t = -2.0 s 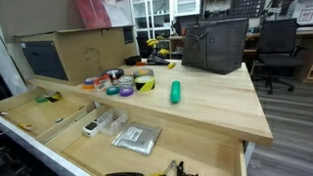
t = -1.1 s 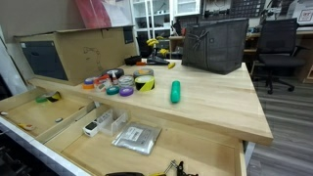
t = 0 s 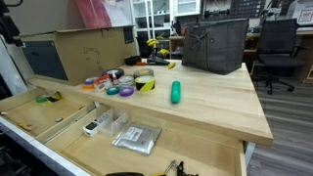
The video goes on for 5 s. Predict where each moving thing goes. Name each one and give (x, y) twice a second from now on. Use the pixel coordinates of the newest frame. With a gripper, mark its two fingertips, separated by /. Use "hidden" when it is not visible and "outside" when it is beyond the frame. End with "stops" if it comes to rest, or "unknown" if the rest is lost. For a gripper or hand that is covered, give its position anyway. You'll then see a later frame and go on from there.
gripper: (21, 46)/(13, 44) (31, 54)/(21, 53) (33, 61)/(20, 64) (33, 64)/(19, 67) (36, 68)/(23, 71) (31, 97)/(18, 97) (36, 103)/(25, 101) (39, 101)/(31, 98) (37, 103)/(33, 99) (41, 101)/(38, 96) (45, 103)/(44, 97)

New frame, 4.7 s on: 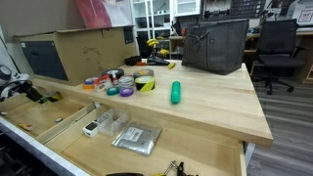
yellow and black striped tape roll: (53, 96) (53, 96) (53, 96) (53, 96) (53, 97) (48, 99) (40, 103) (34, 104) (29, 102) (28, 98) (31, 95)
gripper: (43, 102)/(41, 97) (45, 102)/(44, 96) (46, 98)/(44, 92) (49, 101)/(47, 95) (53, 102)/(52, 97) (49, 103)/(49, 102) (44, 108)/(44, 107) (32, 111)/(32, 111) (31, 108)/(31, 107) (29, 104)/(29, 104) (31, 102)/(31, 101)

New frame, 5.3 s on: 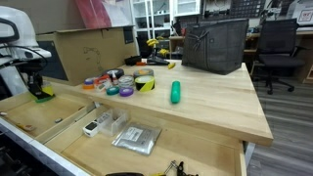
yellow and black striped tape roll: (42, 91) (52, 82) (55, 79) (65, 78) (90, 75) (117, 76) (134, 80) (140, 85) (142, 87) (141, 88) (141, 90)
gripper: (42, 99)/(42, 98) (53, 90)/(54, 89) (53, 88)/(54, 88) (61, 87)/(61, 87) (90, 83)/(91, 83) (119, 84)/(119, 83) (135, 88)/(135, 87) (141, 95)/(141, 94) (140, 93)/(140, 92) (141, 94)/(141, 93) (139, 100)/(139, 100)

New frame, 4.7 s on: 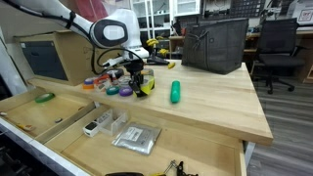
gripper: (140, 97)/(141, 96) (139, 100)/(139, 99) (138, 97)/(141, 93) (132, 77)/(130, 71) (116, 74)/(110, 71) (97, 79)/(91, 75) (68, 66)/(64, 65) (43, 50)/(41, 50) (34, 34)/(32, 33) (24, 25)/(24, 25) (12, 34)/(14, 32)

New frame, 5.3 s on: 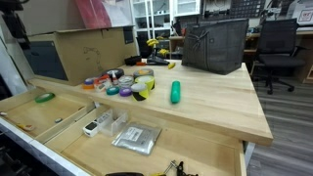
gripper: (29, 49)/(28, 45) (44, 79)/(43, 73) (55, 93)/(53, 87) (53, 106)/(52, 100) (49, 112)/(47, 106) (49, 113)/(46, 107) (46, 112)/(43, 108) (53, 109)/(48, 108) (59, 108)/(50, 107) (60, 112)/(48, 113) (63, 113)/(50, 115)

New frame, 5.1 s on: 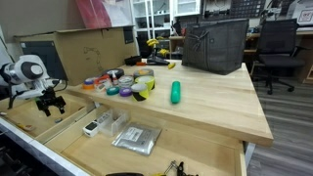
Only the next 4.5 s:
small grey and black tape roll: (58, 120) (58, 120) (58, 120) (58, 118) (57, 115) (56, 109) (56, 101) (62, 94) (71, 88) (80, 82)
gripper: (63, 113)/(50, 115) (64, 115)/(50, 118) (64, 119)/(51, 122) (61, 120)/(56, 121) (60, 118)/(58, 118) (56, 107)/(54, 108) (56, 100)/(54, 100) (65, 93)/(64, 92) (71, 86)/(71, 86) (80, 81)/(80, 80)

